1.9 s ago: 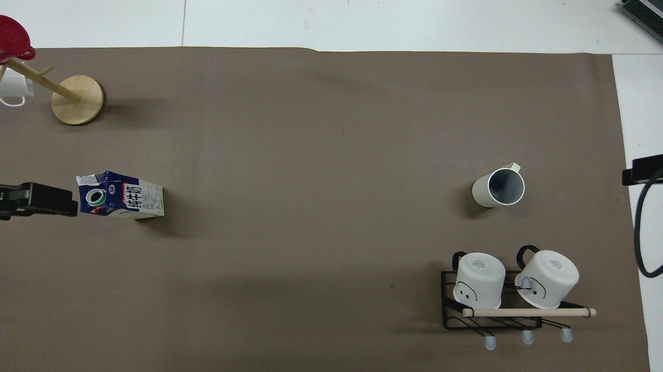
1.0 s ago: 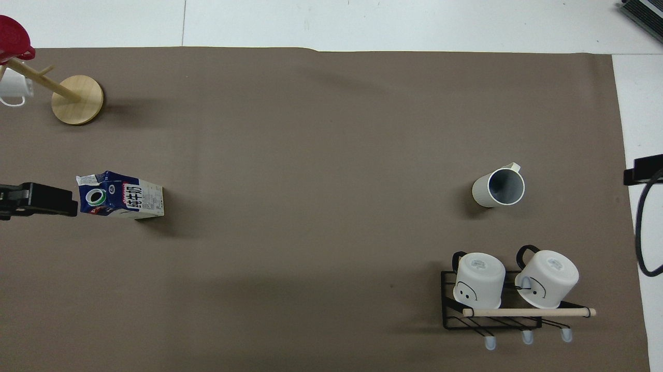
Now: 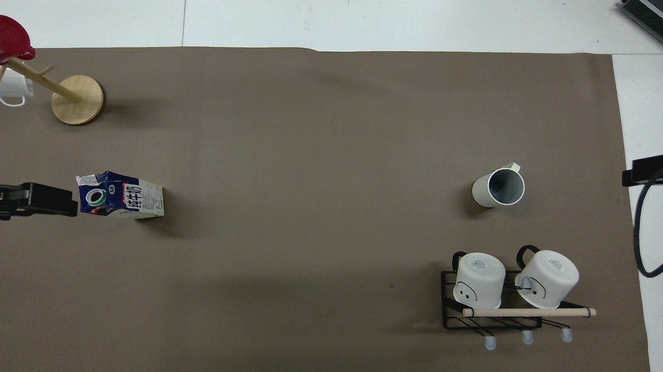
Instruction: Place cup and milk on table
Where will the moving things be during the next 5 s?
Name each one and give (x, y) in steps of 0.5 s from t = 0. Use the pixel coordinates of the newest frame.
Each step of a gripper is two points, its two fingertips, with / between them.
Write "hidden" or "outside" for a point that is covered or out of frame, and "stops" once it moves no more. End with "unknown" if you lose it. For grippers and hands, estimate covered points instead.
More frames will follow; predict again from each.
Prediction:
robot's right gripper: outside/(629, 178) outside/(628, 179) outside/(625, 177) outside/(620, 179) outside/(619, 178) outside/(611, 175) outside/(609, 177) (628, 180)/(571, 177) (584, 178)/(534, 177) (547, 174)/(502, 175) (519, 178)/(478, 179)

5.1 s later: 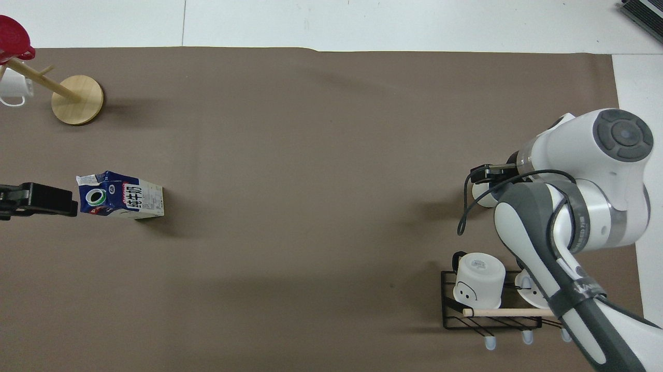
white cup with dark interior: (499, 187) (499, 187) (499, 187) (498, 186) (498, 175) (514, 172) (470, 184) hidden hidden hidden hidden
robot's left gripper: (69, 209)/(6, 213) (69, 209)/(6, 213) (69, 209)/(6, 213) (69, 209)/(6, 213) (69, 209)/(6, 213) (69, 209)/(6, 213) (67, 210)/(3, 215) (63, 212)/outside (89, 209)/(34, 215) (101, 209)/(51, 209) (108, 209)/(61, 210)
robot's right gripper: (518, 179)/(477, 179) (507, 183)/(469, 183) (498, 185)/(470, 184) (481, 185)/(479, 185) (483, 171)/(481, 171) (500, 165)/(498, 165) (459, 178)/(457, 177) (407, 188)/(405, 188) (350, 201)/(348, 200) (316, 207)/(315, 206) (318, 206)/(316, 205)

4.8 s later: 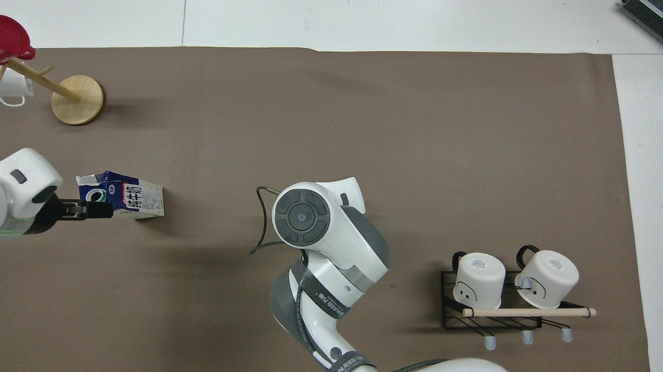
blue and white milk carton: (121, 196) (121, 194) (121, 196) (121, 196) (121, 196) (121, 196) (121, 196) (121, 196) (122, 196) (125, 191) (179, 182)
robot's left gripper: (106, 210)/(59, 210) (111, 206)/(65, 206) (112, 209)/(66, 208) (111, 209)/(65, 209) (111, 212)/(64, 210) (107, 212)/(62, 210) (106, 192)/(61, 193) (120, 194)/(78, 194) (116, 195)/(93, 195) (113, 191)/(94, 192) (175, 176)/(156, 179)
robot's right gripper: (317, 204)/(315, 204) (317, 205)/(315, 204) (317, 208)/(313, 206) (335, 209)/(305, 196) (348, 209)/(307, 193) (407, 203)/(359, 193) (493, 189)/(440, 183) (561, 207)/(507, 204) (612, 221)/(558, 218) (655, 227)/(601, 224) outside/(613, 198)

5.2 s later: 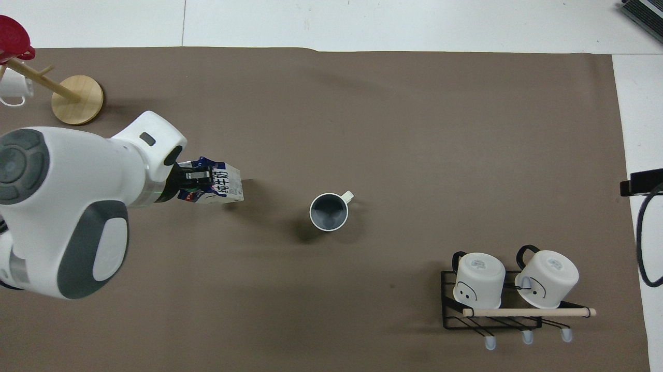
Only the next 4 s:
blue and white milk carton: (210, 181) (245, 196) (249, 203) stops
robot's left gripper: (207, 179)/(188, 182) (244, 195)/(225, 196) (249, 201)/(231, 203) (257, 199)/(219, 203) (251, 194)/(206, 199) (165, 170)/(114, 175) (86, 177)/(25, 181) (68, 170)/(5, 175) (68, 177)/(5, 182)
robot's right gripper: outside/(626, 189) outside outside/(628, 183) outside/(624, 185) outside/(623, 187) outside/(622, 188) outside/(621, 190) outside/(622, 192) outside/(620, 186)

